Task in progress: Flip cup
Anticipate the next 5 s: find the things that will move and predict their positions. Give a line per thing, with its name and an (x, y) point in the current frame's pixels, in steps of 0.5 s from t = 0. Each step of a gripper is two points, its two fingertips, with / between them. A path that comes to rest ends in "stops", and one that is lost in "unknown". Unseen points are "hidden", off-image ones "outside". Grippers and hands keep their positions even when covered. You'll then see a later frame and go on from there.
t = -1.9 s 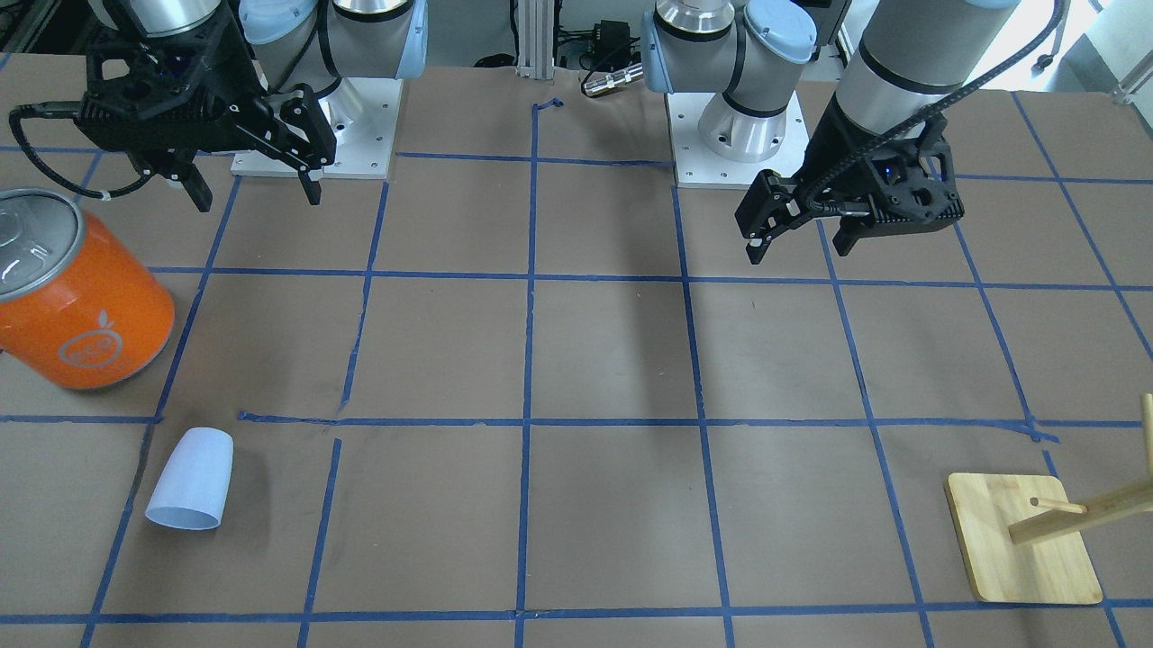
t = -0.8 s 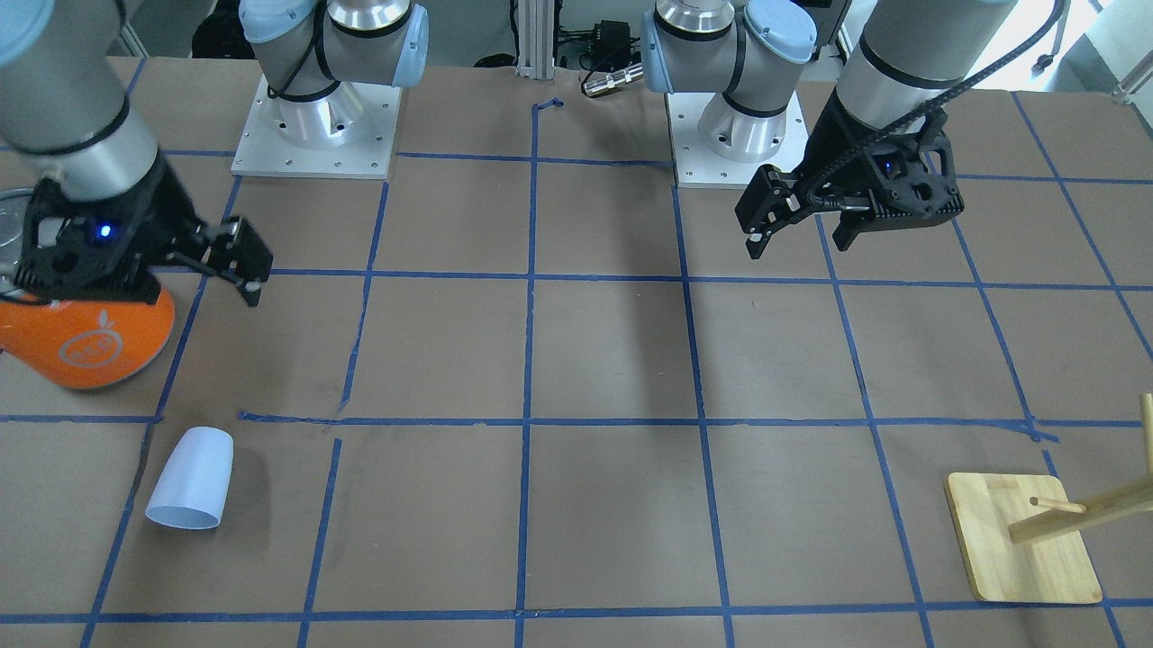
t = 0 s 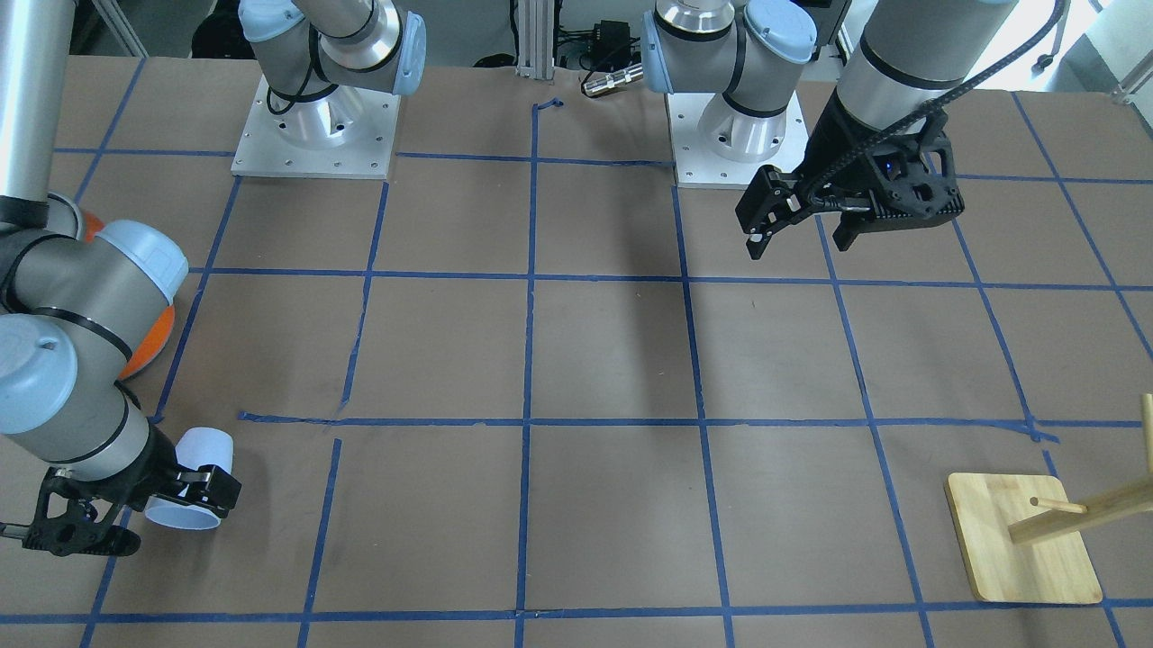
light blue cup: (191, 479) (191, 479) (191, 479) (196, 479) (207, 479) (325, 471) (452, 445) (530, 415) (541, 418) (551, 421) (559, 423)
robot's left gripper: (833, 249)/(755, 255) (832, 249)/(754, 254) (832, 248)/(754, 254) (831, 249)/(754, 255) (831, 249)/(754, 255) (840, 250)/(762, 257) (902, 256)/(828, 268) stops
robot's right gripper: (222, 508)/(145, 502) (225, 513)/(151, 508) (230, 507)/(156, 508) (231, 503)/(158, 507) (233, 499)/(165, 510) (369, 469)/(307, 504) (514, 424)/(473, 470) (571, 386)/(560, 437) (574, 389)/(572, 440) stops

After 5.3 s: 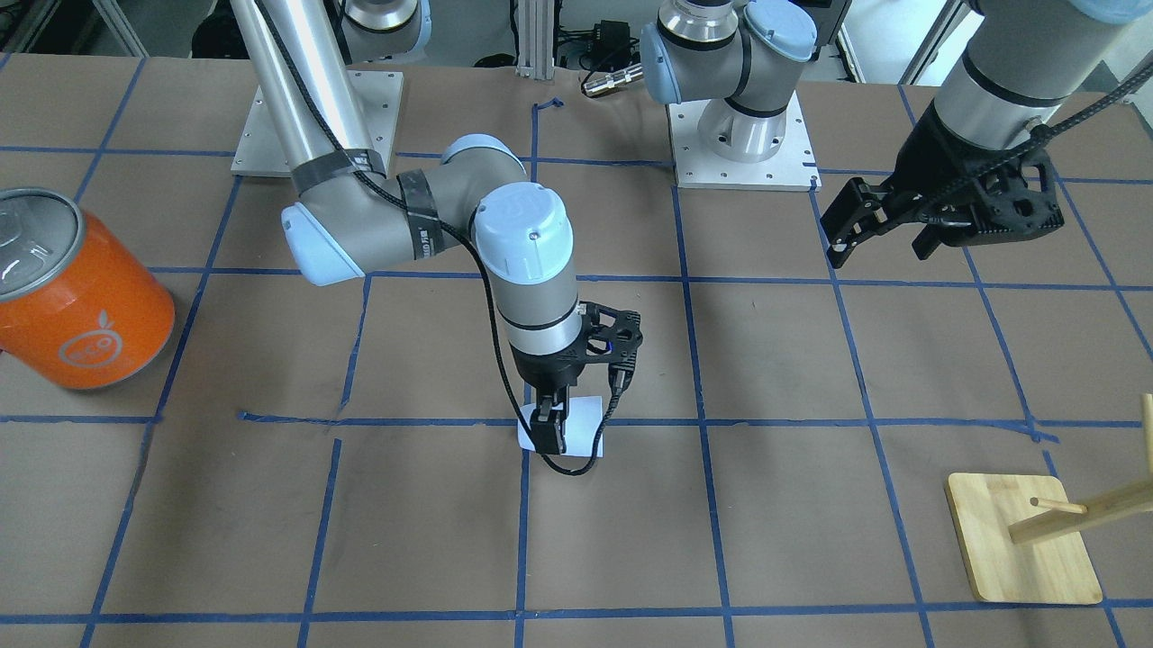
light blue cup: (562, 425) (562, 425) (562, 425) (562, 425) (562, 425) (562, 425) (562, 425) (579, 430) (634, 452) (747, 481) (804, 500)
robot's left gripper: (909, 259)/(833, 266) (859, 310)/(788, 310) (769, 369)/(706, 362) (698, 418)/(643, 409) (641, 430)/(587, 422) (603, 431)/(556, 424) (575, 425)/(553, 423) (569, 438)/(563, 439) (602, 457)/(599, 457) (707, 486)/(702, 486) (799, 508)/(794, 509)
robot's right gripper: (569, 385)/(559, 446) (479, 366)/(435, 428) (341, 254)/(261, 305) (313, 214)/(214, 238) (301, 224)/(206, 216) (302, 232)/(217, 213) (307, 229)/(219, 215) stops

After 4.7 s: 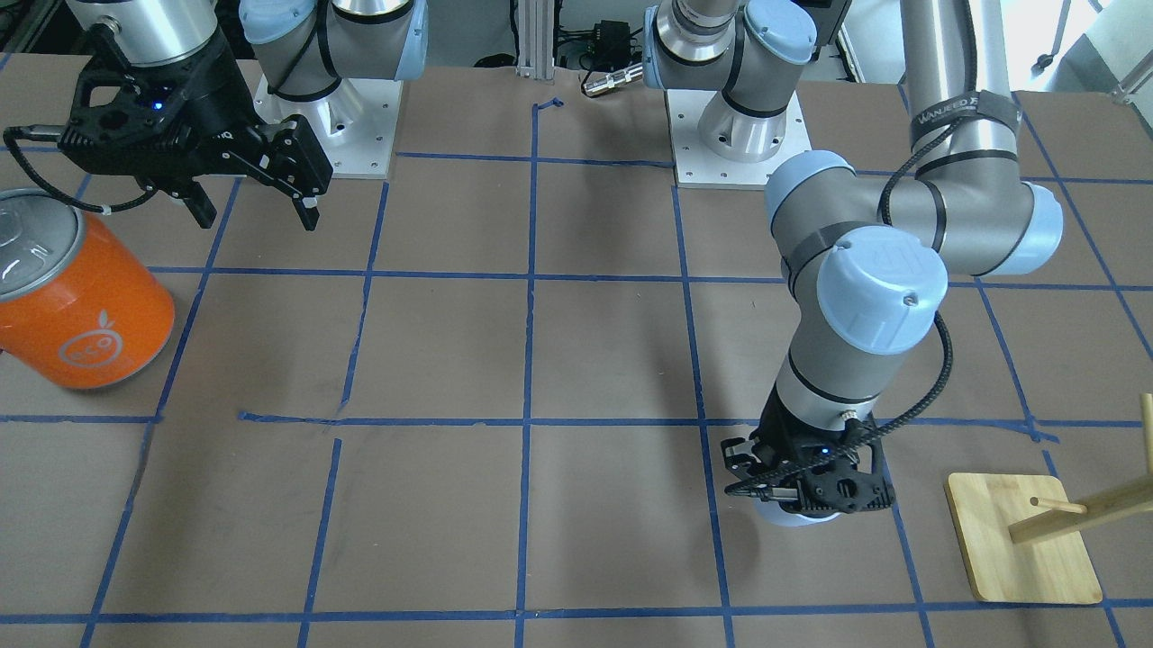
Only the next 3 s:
light blue cup: (795, 493) (812, 505) (823, 513) stops
robot's left gripper: (759, 498)/(754, 498) (809, 520)/(804, 520) (814, 533)/(798, 534) (858, 467)/(779, 472) (883, 316)/(797, 323) (864, 247)/(780, 251) (854, 240)/(772, 243)

